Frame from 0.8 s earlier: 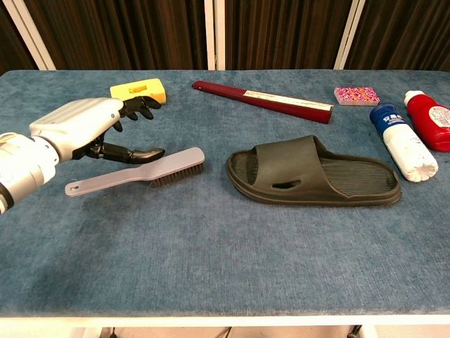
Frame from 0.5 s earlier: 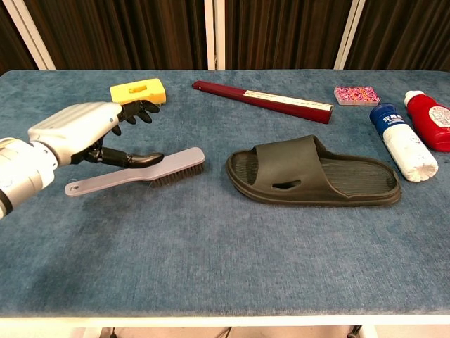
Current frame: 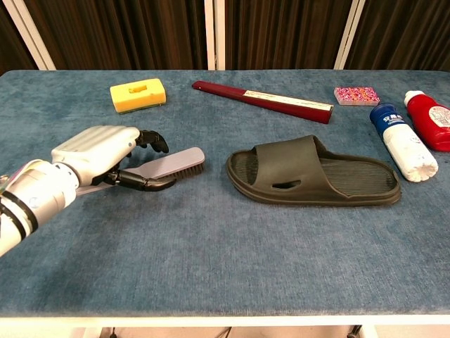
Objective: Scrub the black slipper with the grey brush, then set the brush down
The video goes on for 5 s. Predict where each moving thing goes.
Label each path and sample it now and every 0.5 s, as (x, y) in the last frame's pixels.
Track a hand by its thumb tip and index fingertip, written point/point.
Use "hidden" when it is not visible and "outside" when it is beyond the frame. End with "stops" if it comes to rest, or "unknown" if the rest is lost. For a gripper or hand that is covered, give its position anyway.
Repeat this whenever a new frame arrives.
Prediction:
grey brush: (143, 171) (143, 171) (143, 171) (143, 170) (124, 101) (123, 89) (137, 87) (205, 115) (245, 119) (242, 137) (221, 123)
left robot hand: (176, 181)/(167, 151) (170, 183)/(161, 154) (173, 180)/(162, 155) (163, 181)/(157, 158) (141, 123)/(134, 86) (140, 109)/(130, 75) (152, 105)/(141, 73) (216, 134)/(209, 102) (252, 137)/(250, 107) (248, 153)/(245, 128) (221, 138)/(224, 114)
right robot hand: outside outside outside outside outside outside outside (413, 182)/(367, 168) (394, 200)/(352, 192) stops

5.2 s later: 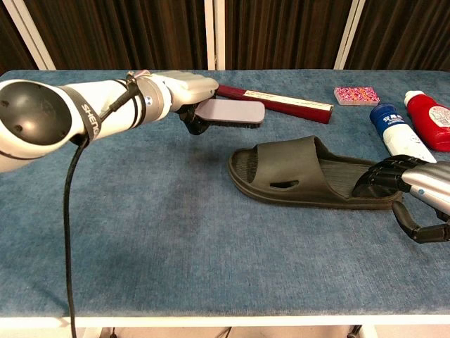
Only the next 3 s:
grey brush: (210, 111) (237, 134) (206, 130) (138, 101) (96, 122) (136, 175) (162, 154)
left robot hand: (208, 125)/(212, 101) (238, 150)/(240, 125) (197, 141)/(207, 119) (144, 118)/(141, 90) (107, 137)/(101, 111) (117, 171)/(133, 117) (53, 111)/(45, 42)
right robot hand: (395, 201)/(352, 195) (395, 201)/(353, 195) (397, 200)/(354, 194) (406, 170)/(371, 122) outside outside outside

